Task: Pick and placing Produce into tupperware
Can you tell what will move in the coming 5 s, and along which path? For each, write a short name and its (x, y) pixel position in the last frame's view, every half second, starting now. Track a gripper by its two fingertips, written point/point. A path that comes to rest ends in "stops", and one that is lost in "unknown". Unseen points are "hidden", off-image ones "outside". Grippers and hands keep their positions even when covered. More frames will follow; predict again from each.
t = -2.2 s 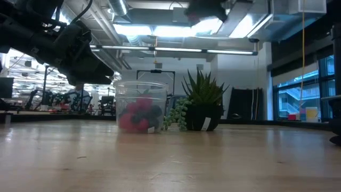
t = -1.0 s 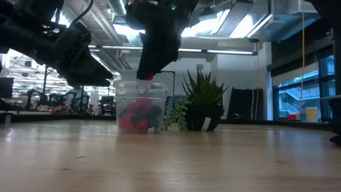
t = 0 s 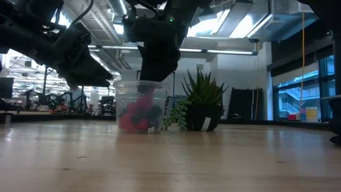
red raspberry: (149, 92) (149, 96) (148, 100) stops
robot's left gripper: (110, 85)/(112, 79) (111, 83)/(113, 76) (111, 35)/(110, 22) (97, 26)/(92, 12) (98, 39)/(95, 27) (96, 40)/(95, 31) (93, 45)/(93, 37) (93, 61)/(96, 55) (92, 66)/(96, 60) stops
robot's right gripper: (141, 92)/(145, 93) (142, 84)/(148, 88) (167, 3)/(171, 10) outside/(216, 2) (251, 6)/(247, 19) (270, 20)/(265, 32) (273, 35)/(269, 44) (267, 45)/(268, 51) (263, 59)/(265, 63) (260, 57)/(263, 61) (260, 57)/(263, 62)

